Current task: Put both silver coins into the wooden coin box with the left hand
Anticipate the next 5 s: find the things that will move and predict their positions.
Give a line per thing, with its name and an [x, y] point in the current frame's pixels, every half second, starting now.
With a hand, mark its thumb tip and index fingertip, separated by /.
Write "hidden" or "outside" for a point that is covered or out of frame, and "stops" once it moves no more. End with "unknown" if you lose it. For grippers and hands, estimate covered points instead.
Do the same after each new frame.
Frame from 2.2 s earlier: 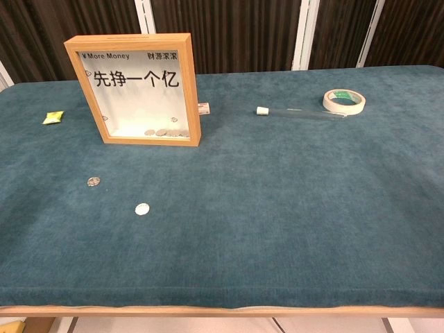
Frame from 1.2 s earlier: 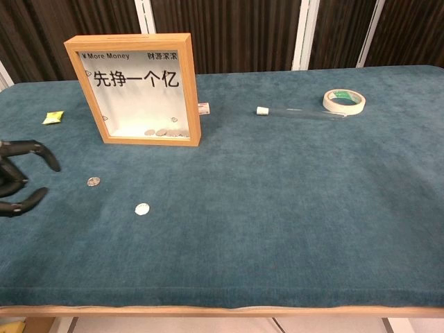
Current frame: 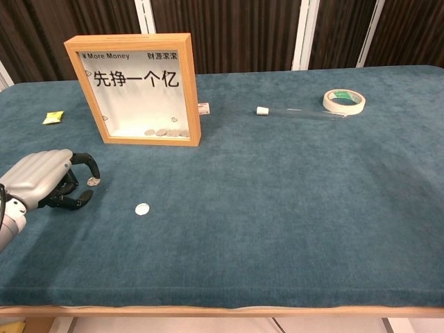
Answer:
silver coin: [94, 181] [94, 181] [94, 180] [92, 178] [92, 179] [92, 176] [92, 171] [69, 123] hidden hidden [116, 22]
left robot hand: [92, 191]/[98, 178] [91, 189]/[97, 177] [91, 185]/[98, 179] [92, 182]/[96, 177] [93, 180]/[95, 176] [93, 177]/[95, 173] [91, 172]/[94, 169] [67, 126]/[69, 121] outside outside [113, 20]/[115, 15]

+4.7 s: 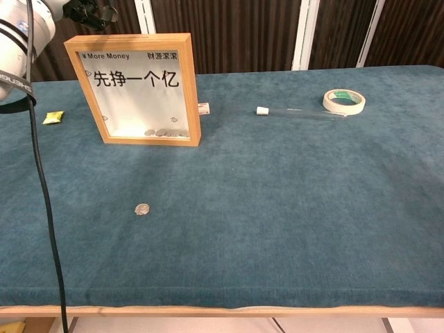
silver coin: [111, 15] [119, 27] [122, 32] [147, 113] [153, 133] stops
left robot hand: [108, 12]/[110, 8] [117, 25]/[119, 20] [119, 30]/[122, 25] [122, 29]/[128, 21] [97, 60]/[109, 39] [112, 162]/[128, 137] [137, 217]/[150, 197] [139, 222]/[149, 205] [135, 219]/[145, 203] stops

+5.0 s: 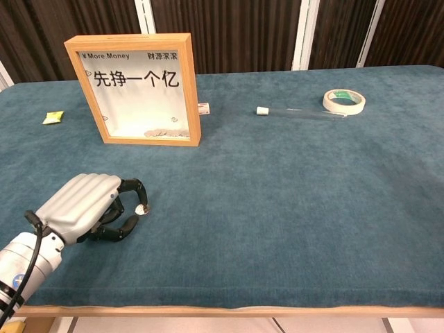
silver coin: [142, 209] [142, 209] [141, 206] [140, 206] [140, 207] [140, 206] [141, 203] [124, 159] [121, 47] [127, 21] [129, 29]
left robot hand: [137, 216]/[146, 206] [136, 215]/[145, 205] [135, 213]/[144, 205] [135, 210]/[140, 204] [135, 208]/[139, 202] [136, 207]/[139, 203] [138, 204]/[140, 200] [121, 160]/[123, 155] [118, 46]/[118, 40] [123, 19]/[125, 13] [126, 27]/[128, 22]

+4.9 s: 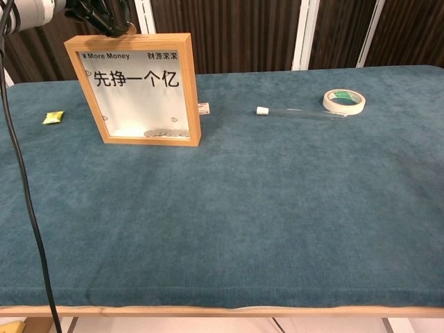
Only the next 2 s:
silver coin: [129, 28] [130, 33] [135, 104] [137, 132] [137, 132]
robot's left hand: [112, 17] [113, 23] [112, 24] [82, 19] outside

